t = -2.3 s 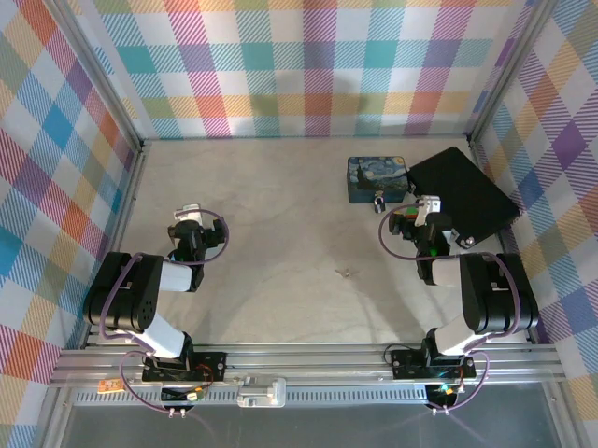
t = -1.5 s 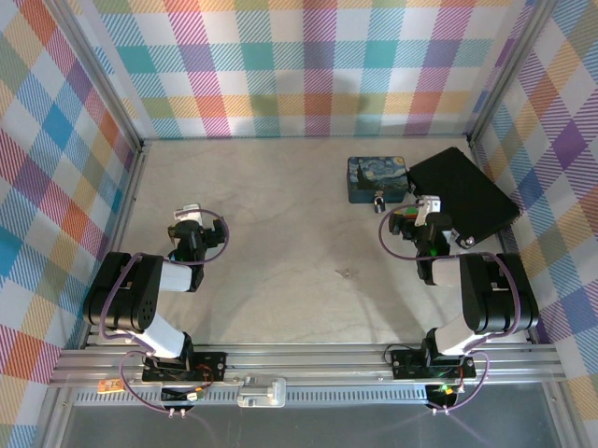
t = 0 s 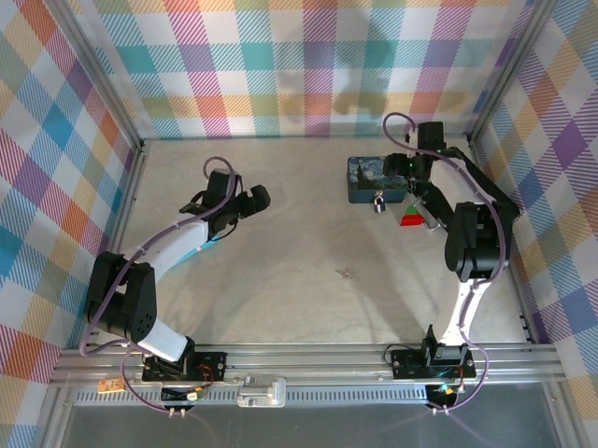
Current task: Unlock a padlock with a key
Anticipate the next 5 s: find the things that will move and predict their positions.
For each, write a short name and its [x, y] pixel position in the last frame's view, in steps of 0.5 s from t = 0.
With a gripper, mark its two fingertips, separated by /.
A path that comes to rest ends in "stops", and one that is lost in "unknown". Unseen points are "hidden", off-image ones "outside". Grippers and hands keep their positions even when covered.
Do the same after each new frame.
blue Starry Night tin box: [377, 179] [376, 180] [344, 187] [303, 195] [294, 196] stops
small metal padlock: [379, 203] [378, 203] [351, 209] [310, 218] [302, 220] stops
robot's left gripper: [230, 204]/[259, 193] [233, 212]/[262, 202] [230, 210]/[259, 198] [221, 213]/[250, 201] [232, 234]/[259, 223] [260, 235]/[285, 224] [260, 233]/[286, 222] [260, 232]/[286, 221] [261, 233]/[287, 221] [262, 232]/[288, 220] [287, 234]/[307, 220]
robot's right gripper: [391, 166]/[414, 169] [383, 168]/[407, 167] [354, 174]/[378, 171] [305, 182]/[329, 180] [326, 208]/[351, 204] [344, 269]/[356, 266] [337, 264]/[346, 262] [341, 275]/[353, 271] [343, 278]/[354, 275] [349, 275]/[350, 275] [341, 267]/[342, 267]

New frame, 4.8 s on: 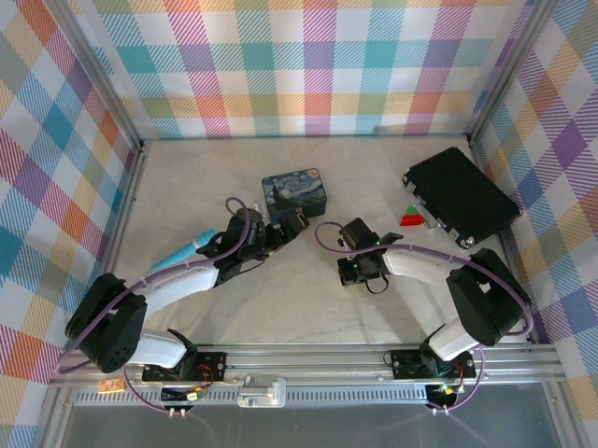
bunch of small silver keys: hidden [329, 249] [318, 236] [314, 235] [311, 233] [310, 235] [313, 233] [314, 233] [312, 237] [317, 238] [334, 241]
robot's left gripper: [276, 233]/[298, 219] [291, 229]/[309, 215] [300, 213]/[311, 207] [306, 210]/[311, 207] [307, 211]/[307, 211] [305, 213]/[305, 213] [310, 212]/[310, 212] [313, 209]/[313, 209] [313, 208]/[313, 208] [292, 210]/[305, 207] [286, 233]/[302, 228]
robot's right gripper: [346, 275]/[347, 275] [334, 248]/[334, 247] [320, 230]/[320, 229] [316, 228]/[316, 228] [315, 225]/[322, 222] [322, 225]/[328, 221] [316, 230]/[319, 227] [314, 229]/[316, 227] [314, 228]/[314, 228] [323, 228]/[323, 228] [349, 239]/[349, 239]

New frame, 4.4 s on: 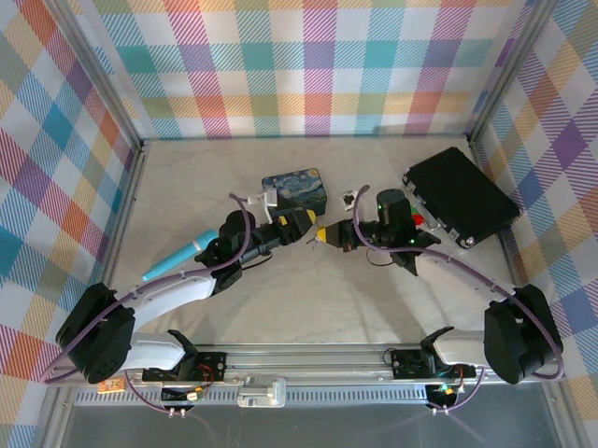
bunch of small silver keys: [314, 237] [331, 240] [347, 244] [349, 244] [347, 245] [339, 247] [327, 248] [318, 246] [314, 242] stops
robot's left gripper: [298, 210]/[310, 207] [284, 234]/[300, 229] [291, 221]/[307, 215] [296, 215]/[306, 211] [302, 212]/[306, 210] [302, 217]/[305, 215] [307, 211]/[308, 210] stops
robot's right gripper: [320, 230]/[320, 230] [346, 238]/[346, 238] [354, 239]/[354, 239] [352, 240]/[352, 240] [352, 240]/[353, 240] [347, 241]/[347, 241] [330, 241]/[330, 241] [322, 241]/[322, 241] [318, 237]/[319, 237] stops

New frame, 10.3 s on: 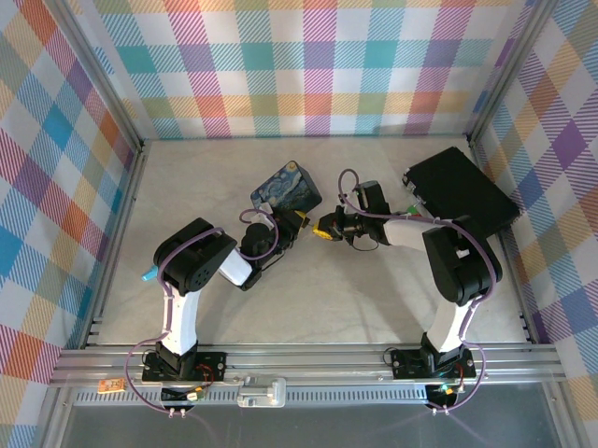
blue Starry Night tin box: [287, 193] [288, 193] [287, 194] [284, 194] [282, 194] [281, 195] [282, 196] [287, 197] [292, 199] [298, 201] [298, 201]
robot's left gripper: [302, 213]/[303, 212] [303, 213]/[303, 211] [303, 214]/[304, 212] [300, 214]/[301, 212] [298, 215]/[299, 213] [298, 215]/[299, 213] [299, 213]/[300, 211] [301, 213]/[302, 211] [310, 215]/[311, 213] [311, 221]/[313, 219] [312, 221]/[313, 219]

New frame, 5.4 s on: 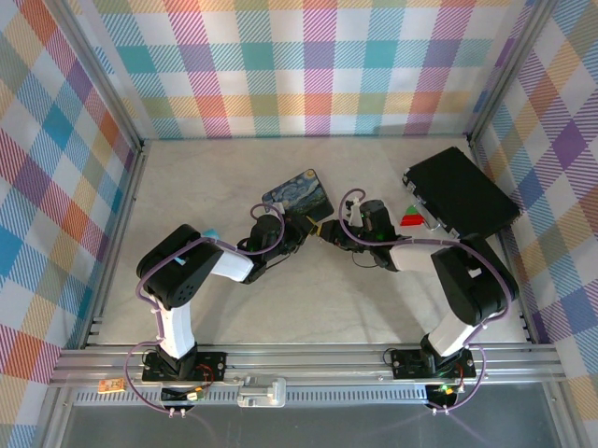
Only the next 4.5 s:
blue Starry Night tin box: [298, 201] [295, 200] [294, 199] [293, 197] [287, 191] [280, 189] [285, 192] [292, 198] [297, 205] [300, 209]
small metal padlock: [309, 223] [306, 222] [306, 221] [306, 221] [302, 212] [299, 210] [303, 216] [306, 224] [306, 233] [306, 238]
bunch of small silver keys: [318, 235] [317, 236] [316, 235] [315, 234] [312, 225] [309, 222] [312, 229] [314, 236] [315, 243] [316, 247]
robot's left gripper: [312, 220]/[313, 218] [310, 219]/[311, 217] [308, 219]/[309, 217] [308, 218]/[309, 216] [304, 211]/[305, 210] [300, 202]/[301, 200] [301, 211]/[303, 210] [310, 220]/[312, 219] [303, 233]/[313, 228] [274, 230]/[292, 219]
robot's right gripper: [319, 229]/[325, 231] [315, 228]/[318, 231] [313, 228]/[315, 231] [315, 230]/[315, 230] [312, 221]/[312, 222] [310, 211]/[310, 211] [310, 218]/[309, 225] [319, 220]/[325, 229] [337, 239]/[350, 242] [322, 239]/[337, 237]

